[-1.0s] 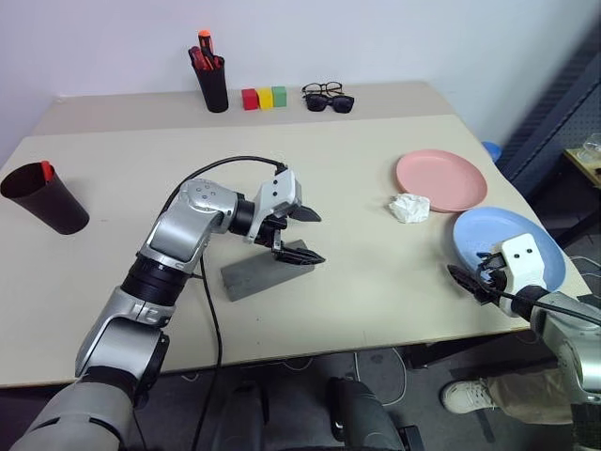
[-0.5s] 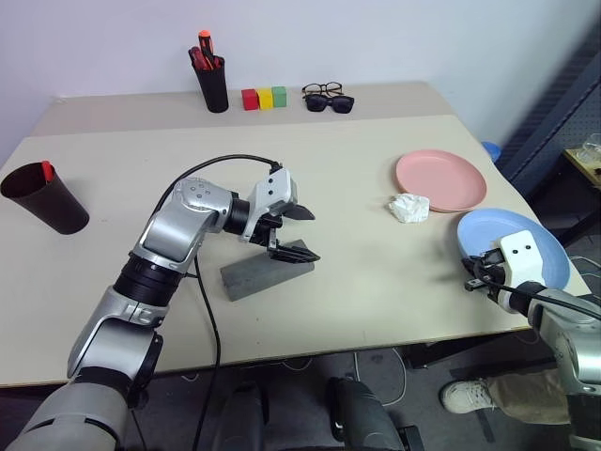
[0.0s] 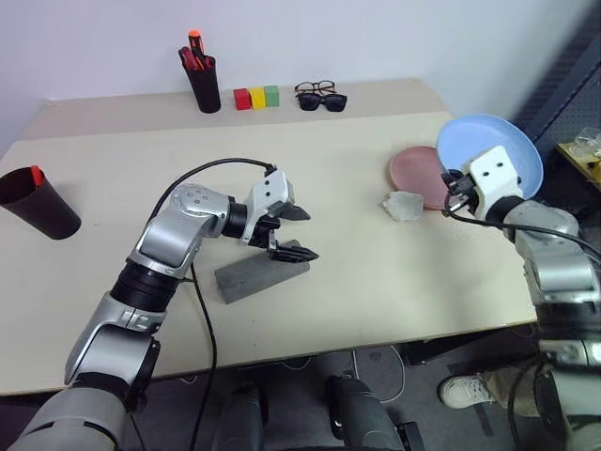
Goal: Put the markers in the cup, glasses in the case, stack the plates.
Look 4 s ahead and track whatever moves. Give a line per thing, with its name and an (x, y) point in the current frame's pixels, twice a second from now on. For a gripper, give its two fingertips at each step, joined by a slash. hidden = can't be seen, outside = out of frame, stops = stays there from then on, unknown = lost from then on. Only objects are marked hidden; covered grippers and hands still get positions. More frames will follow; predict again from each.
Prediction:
blue plate: (489, 158) (466, 163) (442, 169) (433, 171) stops
crumpled white tissue: (408, 208) (405, 207) (401, 206) (399, 205) (403, 198) (410, 185) (415, 177) (420, 176) (421, 177)
left gripper: (311, 218)/(319, 256) (298, 216)/(309, 252) (286, 214)/(299, 249) (283, 210)/(299, 244) (288, 201)/(306, 235) (287, 187)/(311, 219) (275, 178)/(304, 206) (227, 200)/(260, 223) (207, 222)/(239, 244)
right gripper: (446, 172)/(441, 176) (430, 183)/(418, 194) (414, 195)/(395, 213) (401, 202)/(383, 216) (400, 198)/(393, 201) (414, 176)/(405, 179) (427, 152)/(407, 158) (433, 202)/(408, 225) (465, 238)/(436, 264)

